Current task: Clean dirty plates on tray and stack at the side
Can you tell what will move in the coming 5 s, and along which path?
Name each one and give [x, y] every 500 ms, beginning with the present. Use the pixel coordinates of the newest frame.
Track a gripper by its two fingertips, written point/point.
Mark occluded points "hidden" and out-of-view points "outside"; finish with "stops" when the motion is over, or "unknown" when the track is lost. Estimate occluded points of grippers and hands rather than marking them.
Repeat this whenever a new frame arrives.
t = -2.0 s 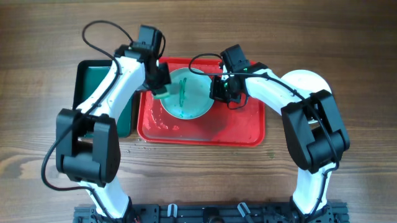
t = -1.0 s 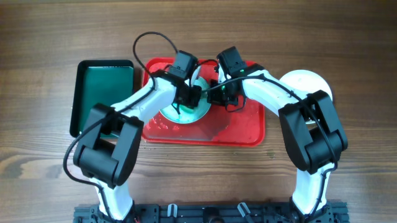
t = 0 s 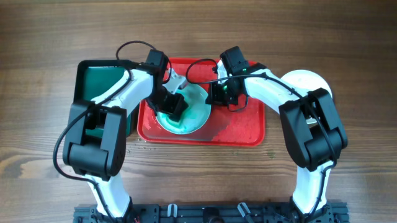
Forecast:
pale green plate: [183, 108] [183, 102] [183, 99] [182, 102] [182, 104] [185, 97] [184, 99] [207, 92] [233, 76] [232, 80] [231, 95]
green sponge: [176, 113] [171, 104] [169, 99] [173, 104] [177, 110] [194, 96] [172, 103] [159, 87] [157, 93] stops
robot's left gripper: [180, 113]/[180, 113] [186, 90]/[186, 90] [190, 110]/[190, 110] [171, 84]/[171, 84] [182, 108]/[182, 108] [194, 88]/[194, 88] [171, 94]/[171, 94] [155, 80]/[155, 80] [157, 87]/[157, 87] stops
robot's right gripper: [207, 101]/[207, 101] [210, 98]/[210, 98] [208, 100]/[208, 100] [208, 99]/[208, 99] [207, 100]/[207, 100] [209, 98]/[209, 98] [208, 99]/[208, 99] [243, 89]/[243, 89] [252, 75]/[252, 75] [254, 70]/[255, 70] [251, 82]/[251, 82]

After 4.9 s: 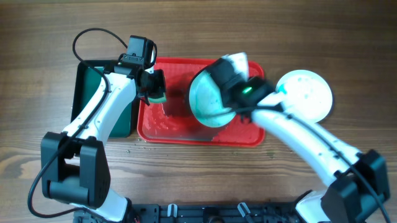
pale green plate: [216, 98] [290, 81] [303, 95] stops
green sponge: [157, 94] [157, 94] [155, 97] [110, 91] [110, 102] stops
robot's left gripper: [157, 87]/[157, 87] [156, 88]/[157, 88] [155, 91]/[155, 91] [110, 87]/[110, 87] [97, 94]/[117, 92] [92, 81]/[123, 77] [93, 81]/[123, 77] [93, 81]/[123, 77] [93, 81]/[124, 77] [93, 81]/[124, 77] [88, 69]/[121, 65]
robot's right gripper: [240, 87]/[240, 87] [319, 92]/[319, 92] [313, 106]/[332, 122] [282, 75]/[307, 84] [257, 81]/[279, 85] [258, 91]/[273, 94] [263, 80]/[288, 82] [314, 90]/[359, 91] [286, 111]/[318, 109] [279, 114]/[310, 112] [279, 114]/[310, 112]

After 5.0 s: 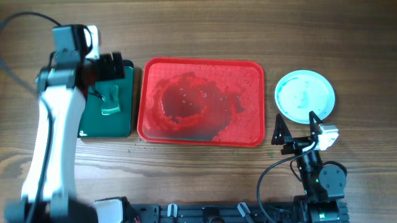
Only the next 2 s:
robot's left gripper: [88, 69]/[121, 65] [94, 90]/[130, 92] [101, 117]/[133, 115] stops

